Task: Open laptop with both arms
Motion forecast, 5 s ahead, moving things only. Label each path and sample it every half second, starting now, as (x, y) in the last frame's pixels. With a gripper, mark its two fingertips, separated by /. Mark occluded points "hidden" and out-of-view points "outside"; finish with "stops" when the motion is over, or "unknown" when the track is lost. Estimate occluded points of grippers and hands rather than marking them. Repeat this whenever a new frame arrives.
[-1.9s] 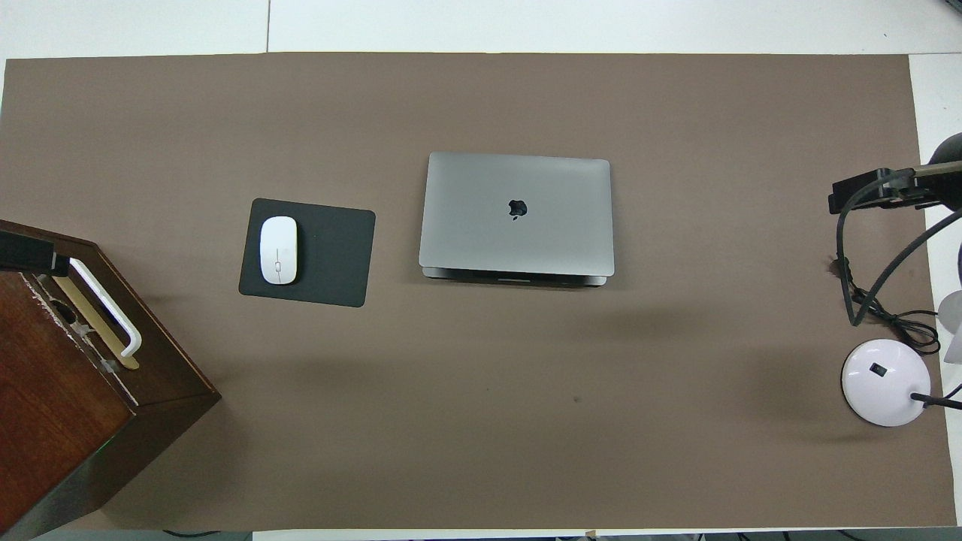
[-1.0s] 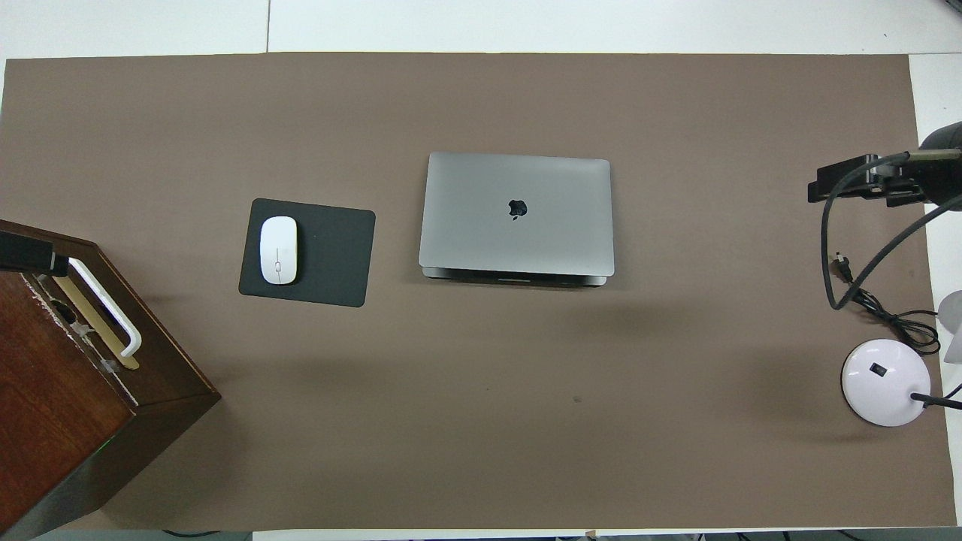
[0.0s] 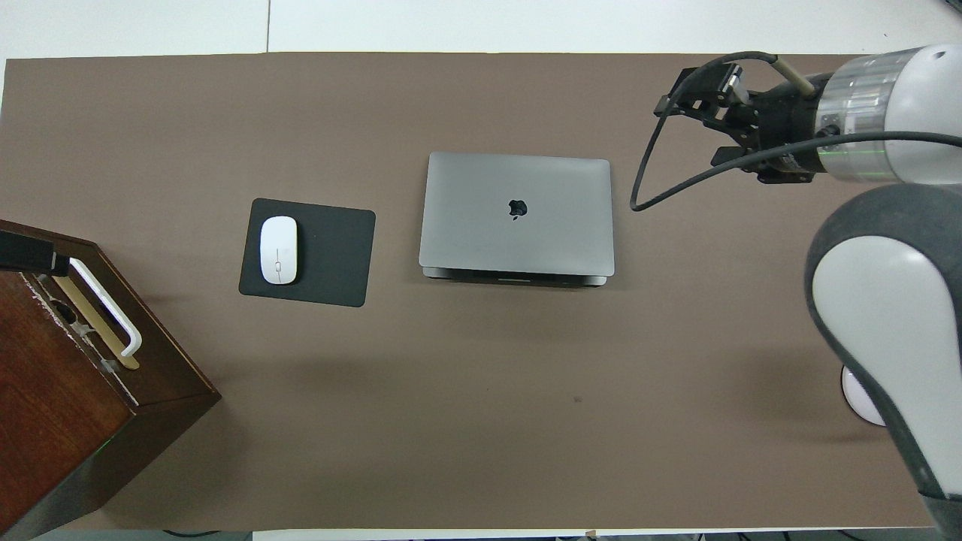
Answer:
robot's left gripper: (56, 265)/outside (49, 235)/outside (32, 236)/(12, 238) (26, 237)/(26, 237) (44, 215)/(43, 216) (103, 232)/(102, 232) (220, 268)/(220, 268) (290, 276)/(290, 275) (353, 276)/(352, 276) (382, 280)/(382, 280) (414, 298)/(414, 298)
robot's right gripper: (711, 153)/(659, 106) (639, 133)/(598, 69) (574, 110)/(543, 48) (514, 116)/(489, 56) (510, 142)/(489, 88) (492, 176)/(475, 126) (488, 204)/(476, 157) (494, 246)/(487, 200) (520, 256)/(513, 210) stops

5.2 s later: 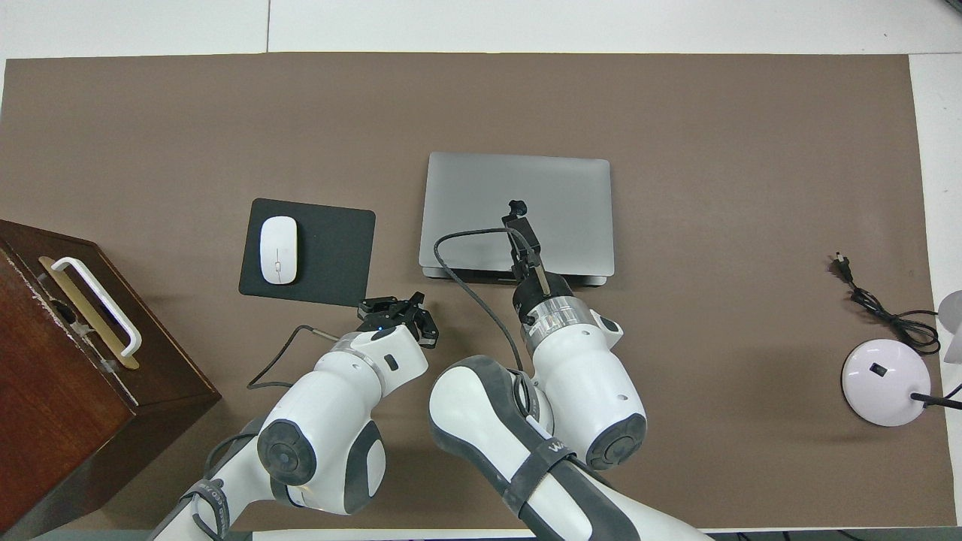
robot's left gripper: (420, 295)/(419, 295) (439, 286)/(439, 286) (443, 279)/(443, 279) (444, 272)/(443, 272) (437, 264)/(437, 264) (437, 261)/(437, 261) (435, 256)/(434, 255) stops
robot's right gripper: (517, 263)/(508, 219) (515, 263)/(506, 219) (509, 267)/(500, 223) (500, 284)/(491, 241) (503, 287)/(494, 244) (510, 283)/(501, 239) (519, 275)/(511, 232) (525, 268)/(516, 224) (524, 252)/(515, 208) (519, 225)/(511, 179) (513, 206)/(506, 157)

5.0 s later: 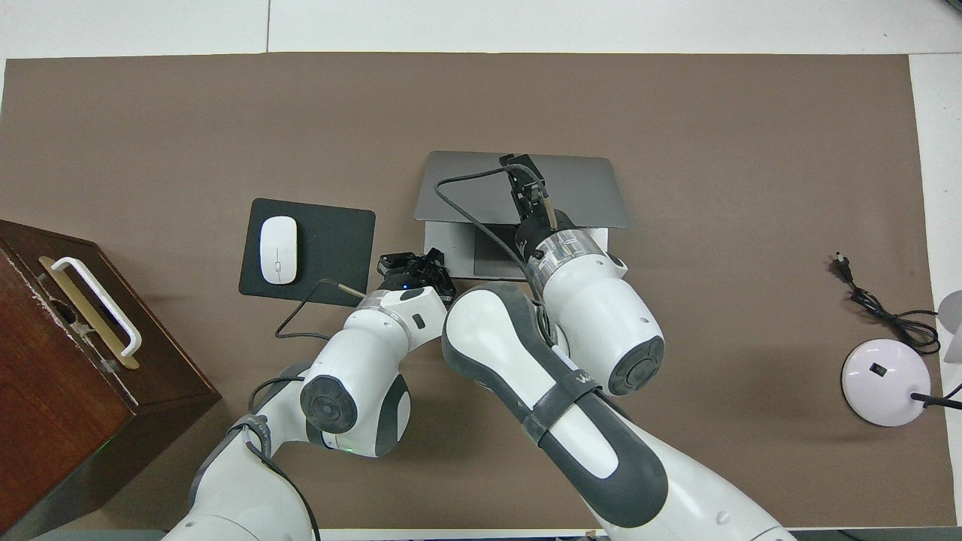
silver laptop: (520, 216) (520, 216) (520, 216) (521, 211) (522, 202) (522, 194) stops
robot's left gripper: (434, 251)/(434, 251) (435, 250)/(434, 249) (435, 250)/(434, 249) (435, 250)/(434, 249) (435, 250)/(434, 249) (435, 250)/(434, 249) (435, 250)/(434, 249) (435, 250)/(434, 249) (437, 246)/(437, 246) (442, 237)/(441, 236) (422, 228)/(421, 228)
robot's right gripper: (512, 208)/(506, 159) (515, 190)/(509, 139) (528, 167)/(521, 113) (547, 142)/(536, 78) (554, 130)/(541, 66) (563, 115)/(549, 50) (569, 107)/(555, 41) (593, 111)/(574, 44) (731, 116)/(687, 55) (884, 99)/(802, 90) outside/(886, 129)

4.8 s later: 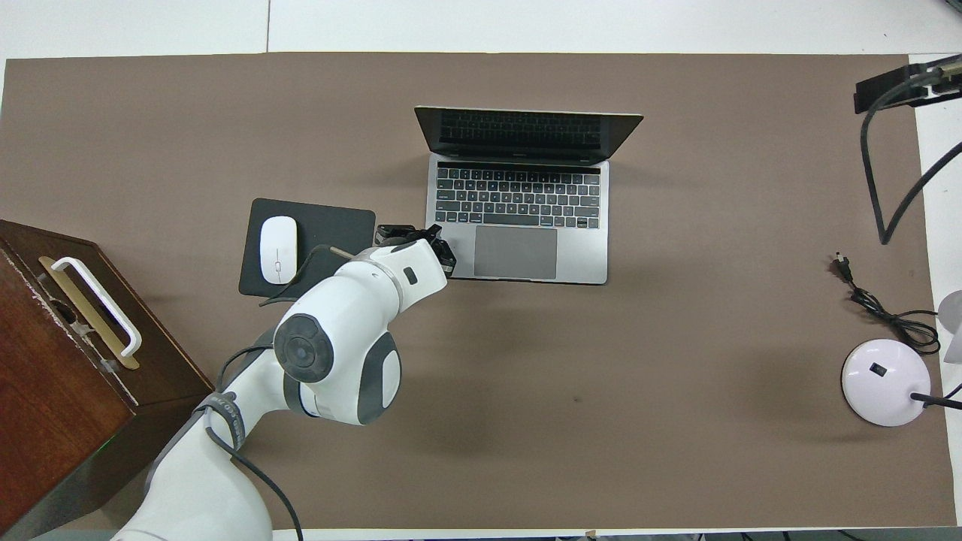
robot's left gripper: (436, 228)/(436, 228) (397, 229)/(397, 229) (291, 227)/(291, 227) (163, 236)/(158, 234) (104, 255)/(41, 244) (67, 263)/outside (64, 268)/outside (59, 270)/outside (72, 268)/outside stops
robot's right gripper: (960, 87)/(867, 102) outside/(876, 145) outside/(887, 170) outside/(916, 181) outside/(908, 196) outside/(907, 197) outside/(898, 197) (935, 206)/(855, 209) stops

